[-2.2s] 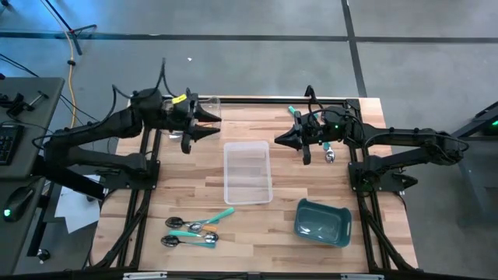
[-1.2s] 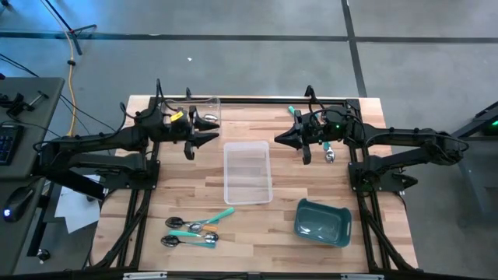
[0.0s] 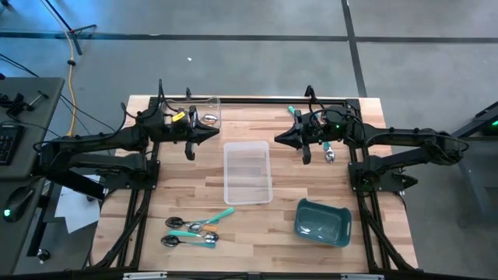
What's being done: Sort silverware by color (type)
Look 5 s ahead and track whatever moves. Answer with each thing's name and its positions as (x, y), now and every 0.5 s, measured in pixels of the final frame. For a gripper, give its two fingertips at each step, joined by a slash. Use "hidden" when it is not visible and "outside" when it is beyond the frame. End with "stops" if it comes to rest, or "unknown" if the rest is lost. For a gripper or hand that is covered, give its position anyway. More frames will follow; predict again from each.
black spoon with teal handle: hidden hidden hidden (310, 129) (310, 129) (309, 129) (308, 130) (308, 127) (304, 113) (298, 104) (262, 123)
robot's right gripper: (275, 139)/(275, 139) (280, 117)/(280, 117) (302, 120)/(303, 120) (302, 131)/(308, 131) (303, 137)/(309, 138) (305, 137)/(307, 137) (305, 139)/(305, 139) (305, 136)/(305, 136) (310, 117)/(310, 117) (298, 113)/(298, 113) (263, 131)/(263, 131)

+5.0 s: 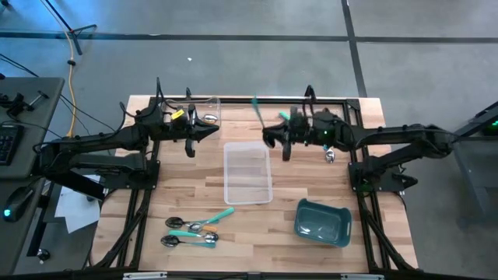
black spoon with teal handle: (262, 123) (258, 135) (258, 134) (251, 152) (249, 165) (250, 168) (250, 169) (251, 169) stops
robot's left gripper: (219, 127)/(219, 127) (219, 127)/(219, 127) (219, 126)/(219, 126) (216, 113)/(216, 113) stops
robot's right gripper: (263, 131)/(263, 131) (259, 141)/(259, 141) (259, 141)/(259, 141) (257, 158)/(257, 158) (252, 173)/(252, 173) (252, 176)/(252, 176) (253, 175)/(253, 175) (254, 175)/(255, 175) (252, 176)/(256, 175) (251, 176)/(257, 174) (248, 156)/(255, 152)

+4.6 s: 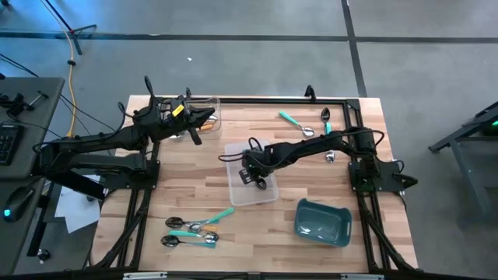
robot's left gripper: (215, 109)/(215, 109) (215, 109)/(215, 109) (215, 110)/(215, 110) (215, 111)/(215, 111) (218, 125)/(218, 125) (219, 124)/(219, 124) (218, 124)/(218, 124) (218, 124)/(218, 124) (219, 125)/(219, 125) (206, 159)/(206, 164) (196, 208)/(196, 214)
robot's right gripper: (251, 175)/(257, 173) (250, 149)/(256, 145) (256, 133)/(263, 127) (277, 142)/(279, 135) (279, 140)/(279, 133) (279, 136)/(279, 133) stops

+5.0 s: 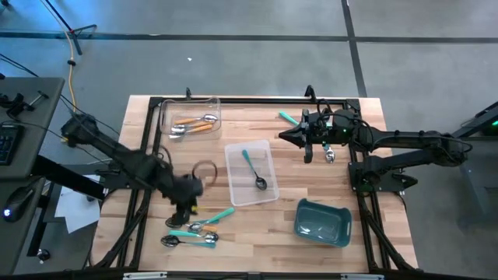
robot's left gripper: (196, 208)/(196, 214) (191, 217)/(190, 224) (188, 219)/(187, 225) (179, 244)/(178, 251) (182, 243)/(181, 250) (184, 240)/(183, 247) (184, 238)/(183, 245) (184, 238)/(183, 245) (182, 239)/(182, 240) stops

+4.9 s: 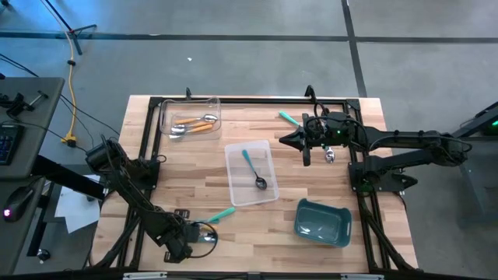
black spoon with teal handle: (188, 240) (191, 223) (194, 207) (199, 184) (206, 149) (209, 136) stops
robot's left gripper: (182, 240)/(182, 240) (179, 245)/(179, 245) (177, 231)/(177, 231) (199, 165)/(199, 165) (208, 138)/(208, 138) (215, 142)/(215, 142) stops

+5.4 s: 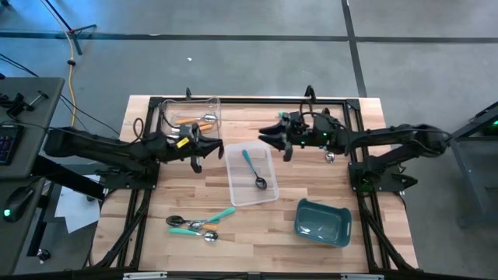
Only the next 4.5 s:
black spoon with teal handle: (219, 135) (236, 136) (244, 137) (246, 137) (253, 136) (265, 139) (271, 143) (269, 145) (260, 155) (246, 170)
robot's left gripper: (223, 142)/(223, 142) (242, 141)/(242, 141) (248, 143)/(248, 143) (248, 143)/(248, 143) (241, 140)/(241, 144) (221, 133)/(221, 138) (218, 131)/(219, 136) (218, 132)/(218, 137) (217, 129)/(218, 134) (216, 128)/(217, 133)
robot's right gripper: (259, 136)/(259, 131) (242, 140)/(242, 132) (242, 142)/(242, 135) (242, 138)/(242, 137) (247, 136)/(247, 136) (264, 139)/(264, 139) (268, 143)/(268, 143) (267, 143)/(267, 143) (251, 153)/(251, 153) (243, 170)/(243, 170)

